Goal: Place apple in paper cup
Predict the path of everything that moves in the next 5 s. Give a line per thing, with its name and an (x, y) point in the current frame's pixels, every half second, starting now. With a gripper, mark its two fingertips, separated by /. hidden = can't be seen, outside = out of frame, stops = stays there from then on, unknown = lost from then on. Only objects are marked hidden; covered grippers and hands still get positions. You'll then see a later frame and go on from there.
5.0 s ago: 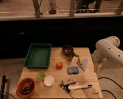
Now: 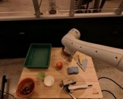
robot's right gripper: (76, 60)/(65, 52) (74, 60)/(63, 53) (72, 60)/(61, 54) (71, 61)/(60, 54) (70, 61)/(58, 55) (69, 61)/(57, 56) (67, 61)/(55, 56) (66, 61)/(54, 57) (65, 62)/(53, 58) (63, 62)/(51, 58) (62, 62)/(50, 59)

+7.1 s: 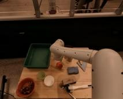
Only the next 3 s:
red apple: (59, 65) (59, 65) (59, 65) (59, 65) (59, 63) (59, 62) (59, 61)
robot's right gripper: (64, 65)/(53, 62) (64, 67)/(53, 64) (63, 67)/(55, 65) (60, 66)/(59, 66) (60, 64)/(59, 64) (59, 63)/(58, 63) (59, 62)/(58, 62)

